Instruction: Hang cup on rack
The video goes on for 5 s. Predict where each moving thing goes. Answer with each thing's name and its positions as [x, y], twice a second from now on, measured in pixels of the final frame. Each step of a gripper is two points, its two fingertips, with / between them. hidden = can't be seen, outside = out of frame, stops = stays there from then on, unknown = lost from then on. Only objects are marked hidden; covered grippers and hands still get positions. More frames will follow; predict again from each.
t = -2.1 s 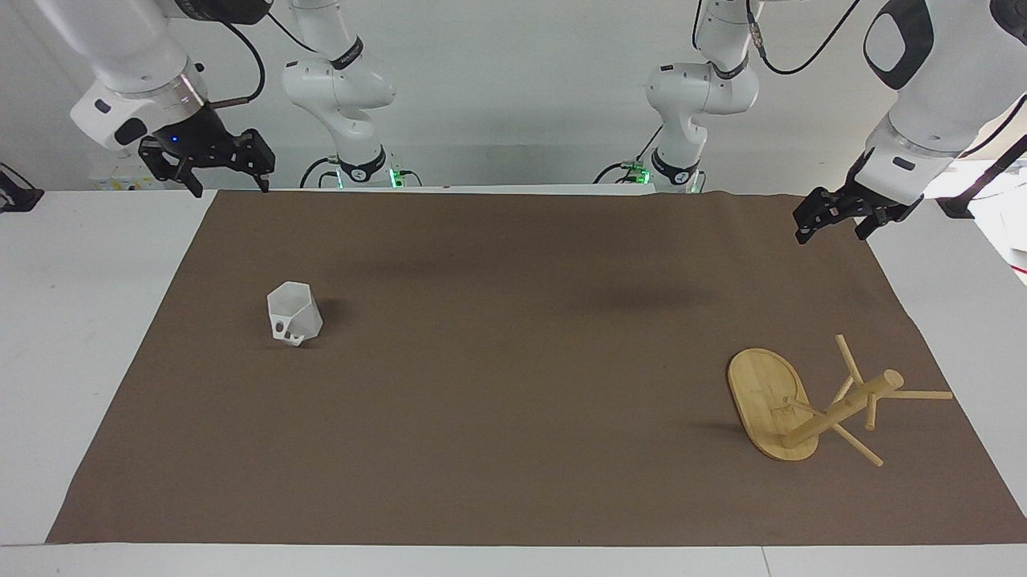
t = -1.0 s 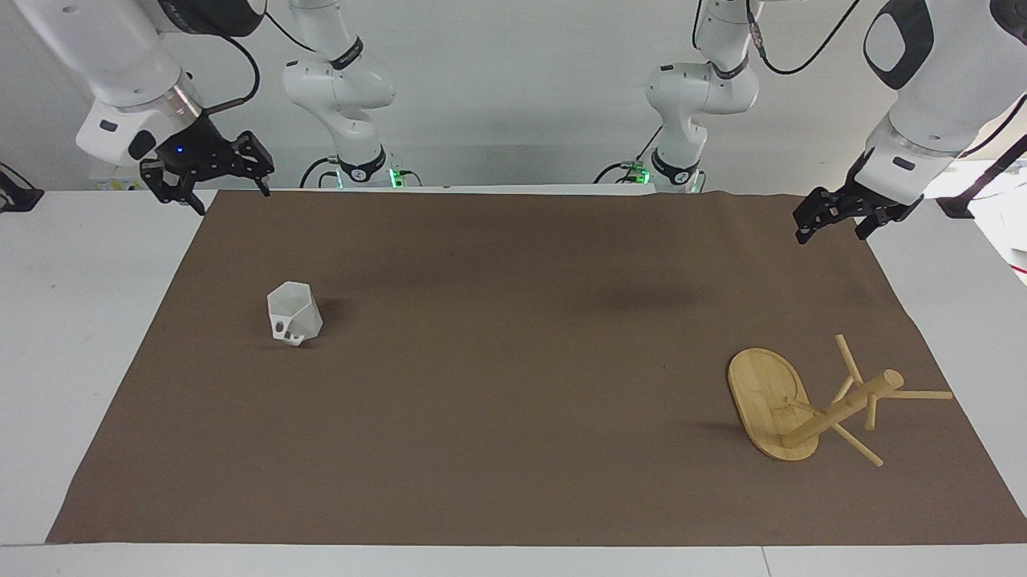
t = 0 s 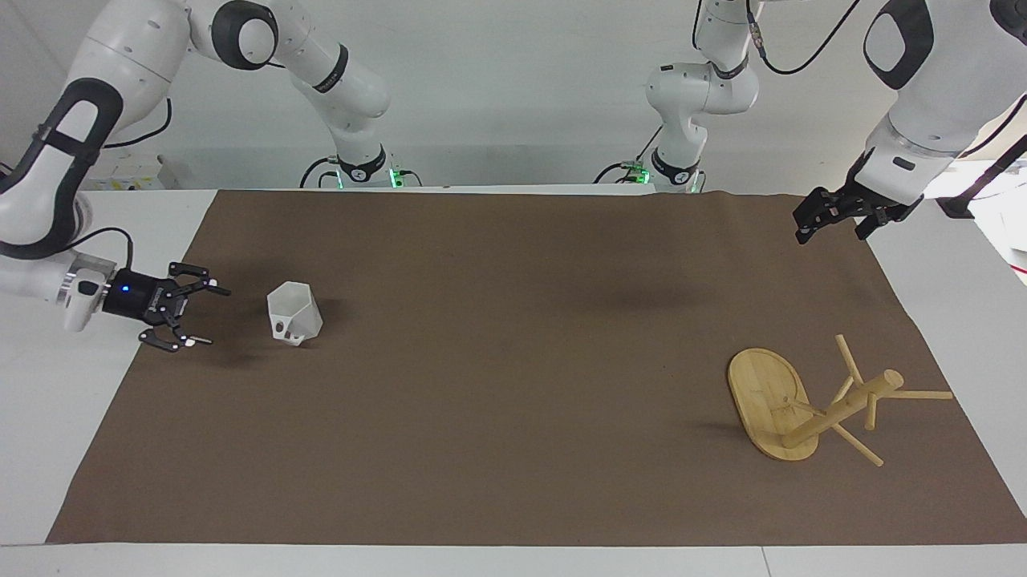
white faceted cup: [294, 313] [294, 313] [294, 313] [294, 313] [294, 314] [297, 311] [306, 306] [405, 302] [485, 303] [501, 302] [500, 305]
robot's left gripper: [804, 239]/[860, 234] [804, 239]/[860, 234] [805, 239]/[860, 234] [808, 239]/[864, 234] [806, 240]/[861, 235] [805, 240]/[860, 235] [766, 258]/[818, 247] [635, 273]/[679, 257] [536, 305]/[578, 282] [506, 288]/[547, 267] [504, 288]/[534, 272]
robot's right gripper: [212, 342]/[229, 297] [260, 340]/[273, 300] [277, 337]/[287, 299] [287, 335]/[297, 297] [295, 336]/[304, 298] [308, 332]/[315, 295] [325, 326]/[329, 296] [426, 323]/[425, 288] [507, 328]/[506, 293] stops

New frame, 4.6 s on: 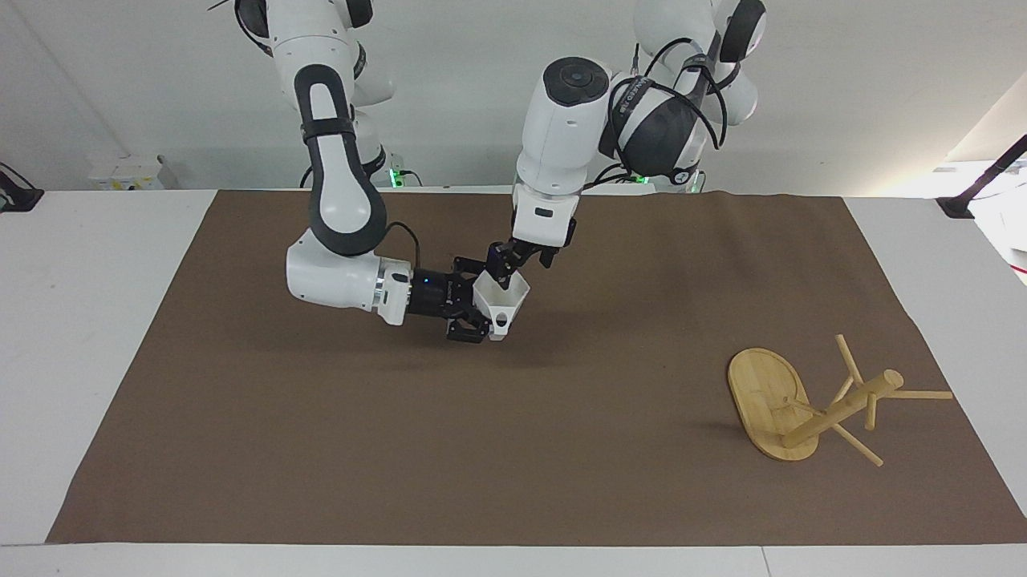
white faceted cup: [501, 303] [499, 306] [499, 305] [512, 309] [602, 358] [673, 366] [736, 373] [752, 392] [766, 401] [788, 406] [791, 421]
robot's left gripper: [504, 287]/[543, 267] [503, 292]/[532, 277] [516, 290]/[518, 289] [528, 295]/[529, 294] [615, 335]/[617, 334] [689, 343]/[689, 342] [744, 350]/[745, 350] [750, 368]/[751, 367] [765, 377]/[766, 377] [786, 381]/[786, 380] [795, 348]/[807, 331]
robot's right gripper: [511, 325]/[511, 289] [509, 329]/[510, 292] [510, 328]/[511, 292] [502, 333]/[504, 287] [411, 328]/[415, 285] [317, 322]/[335, 275] [228, 292]/[272, 252] [200, 212]/[260, 191] [206, 194]/[265, 190] stops

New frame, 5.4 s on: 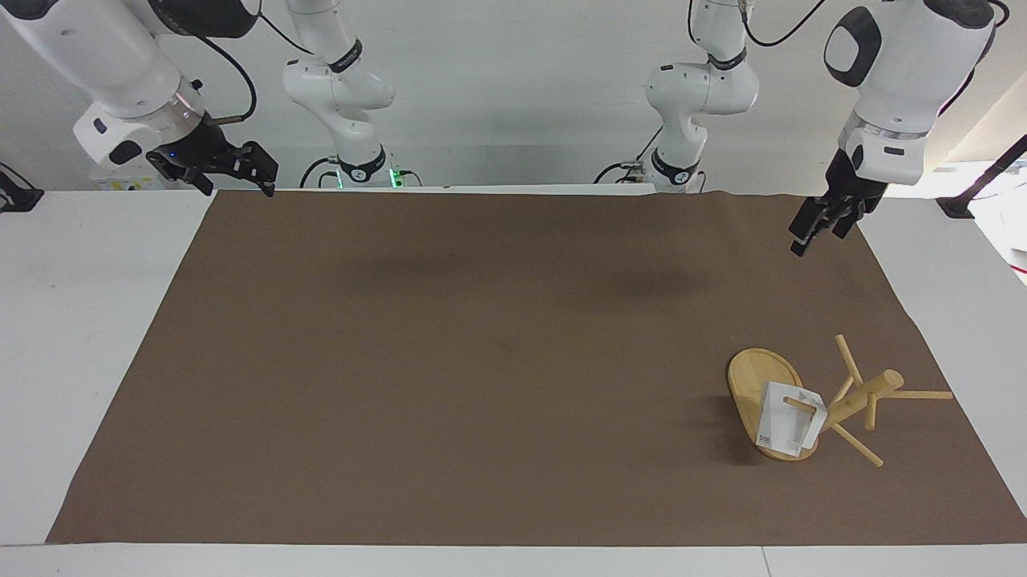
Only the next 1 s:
robot's left gripper: [801, 252]/[839, 235] [797, 232]/[846, 224] [799, 231]/[854, 231]

